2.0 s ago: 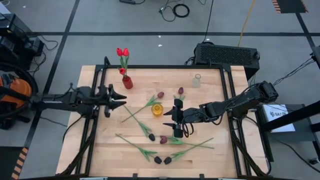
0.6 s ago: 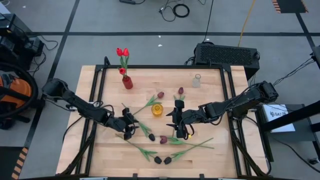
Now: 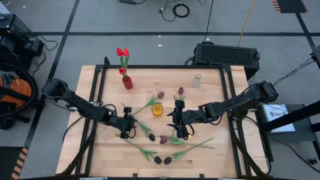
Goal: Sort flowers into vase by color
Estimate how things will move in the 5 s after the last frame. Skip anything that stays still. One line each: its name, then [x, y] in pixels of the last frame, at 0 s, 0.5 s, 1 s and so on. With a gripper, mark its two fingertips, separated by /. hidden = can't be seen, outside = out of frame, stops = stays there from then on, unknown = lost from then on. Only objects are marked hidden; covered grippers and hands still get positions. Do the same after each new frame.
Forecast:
black tulip: [139, 123] [139, 123] [140, 123] [140, 124] [143, 124] [145, 124] [145, 122] [146, 122] [146, 123] [146, 129] [140, 122]
robot's left gripper: [137, 122]/[136, 127] [137, 117]/[136, 122] [136, 118]/[136, 123] [136, 121]/[136, 122] [138, 122]/[138, 122] [139, 123]/[139, 123] [140, 120]/[140, 123] [142, 120]/[142, 124] [142, 122]/[142, 123] [142, 130]/[142, 130] [138, 124]/[138, 125]

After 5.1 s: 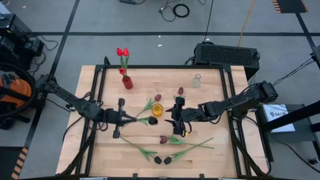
black tulip: [138, 120] [142, 118] [146, 115] [149, 115] [151, 117] [153, 119] [154, 119] [155, 117] [155, 116] stops
robot's left gripper: [138, 121]/[138, 121] [143, 113]/[143, 113] [148, 115]/[148, 116] [151, 116]/[151, 116] [151, 118]/[151, 118] [157, 121]/[157, 122] [158, 122]/[157, 123] [159, 116]/[159, 121] [161, 115]/[162, 119] stops
robot's right gripper: [165, 119]/[166, 111] [154, 122]/[154, 113] [150, 125]/[150, 117] [150, 125]/[150, 116] [150, 127]/[150, 118] [150, 127]/[150, 120] [150, 124]/[150, 124] [155, 121]/[155, 120] [158, 120]/[158, 120] stops

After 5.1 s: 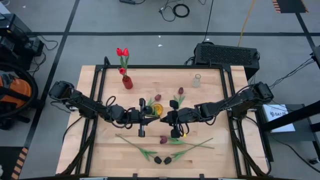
black tulip: [154, 114] [154, 114] [152, 112] [151, 112] [152, 111] [152, 106] [151, 98] [150, 96] stops
robot's left gripper: [160, 117]/[160, 117] [159, 117]/[159, 118] [157, 115]/[157, 116] [156, 114]/[156, 115] [156, 114]/[156, 115] [157, 109]/[157, 110] [156, 102]/[156, 103] [154, 99]/[154, 99] stops
robot's right gripper: [160, 120]/[160, 120] [161, 123]/[161, 117] [173, 121]/[173, 111] [179, 122]/[179, 113] [167, 124]/[167, 115] [167, 123]/[166, 114] [166, 121]/[165, 113] [168, 122]/[168, 114] stops

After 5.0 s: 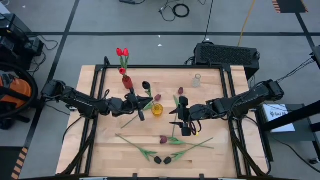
black tulip: [150, 95] [148, 98] [146, 100] stops
black tulip: [139, 149] [139, 149] [139, 149] [139, 149] [139, 149] [139, 149] [140, 149] [141, 148] [143, 148] [147, 139] [154, 123]
robot's left gripper: [153, 98]/[153, 99] [153, 99]/[153, 99] [151, 101]/[152, 104] [149, 120]/[149, 124] [143, 142]/[141, 146] [138, 149]/[136, 153] [139, 146]/[138, 150] [138, 147]/[138, 148] [141, 150]/[140, 150] [144, 135]/[144, 136] [153, 123]/[153, 123]
robot's right gripper: [170, 122]/[170, 114] [173, 123]/[172, 114] [175, 124]/[175, 116] [176, 128]/[175, 120] [176, 128]/[175, 120] [176, 128]/[175, 120] [176, 128]/[175, 120] [176, 128]/[175, 120] [175, 128]/[174, 120] [164, 125]/[163, 116] [157, 125]/[156, 116]

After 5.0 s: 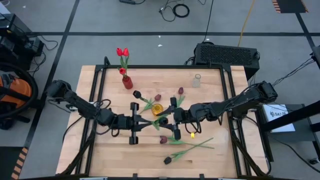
black tulip: [154, 123] [160, 123] [161, 122] [162, 120] [163, 118] [163, 116] [164, 115] [165, 117] [166, 119] [167, 120] [168, 115]
robot's left gripper: [153, 123]/[153, 123] [158, 123]/[158, 124] [159, 122]/[159, 123] [160, 123]/[160, 124] [158, 120]/[158, 124] [156, 121]/[157, 128] [157, 126]/[157, 126] [157, 126]/[157, 126] [157, 126]/[156, 127] [156, 126]/[156, 127] [156, 122]/[156, 127]
robot's right gripper: [157, 125]/[156, 116] [157, 125]/[156, 116] [156, 126]/[155, 118] [155, 123]/[155, 121] [156, 122]/[156, 122] [158, 120]/[158, 120] [158, 121]/[158, 120] [158, 123]/[158, 117] [161, 125]/[160, 119] [161, 124]/[160, 121] [161, 123]/[161, 122]

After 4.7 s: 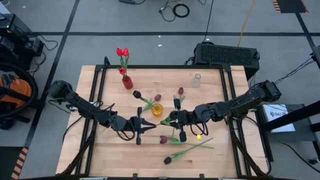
black tulip: [167, 120] [169, 112] [165, 97] [163, 94] [161, 94] [158, 93] stops
robot's left gripper: [156, 126]/[156, 127] [153, 123]/[153, 129] [144, 125]/[143, 132] stops
robot's right gripper: [161, 123]/[161, 123] [163, 120]/[163, 120] [162, 98]/[162, 98] [161, 97]/[161, 97] [159, 99]/[159, 99] [157, 99]/[157, 97] [158, 99]/[161, 92] [171, 104]/[174, 95] [187, 142]/[186, 129] [190, 156]/[188, 144] [188, 154]/[187, 148]

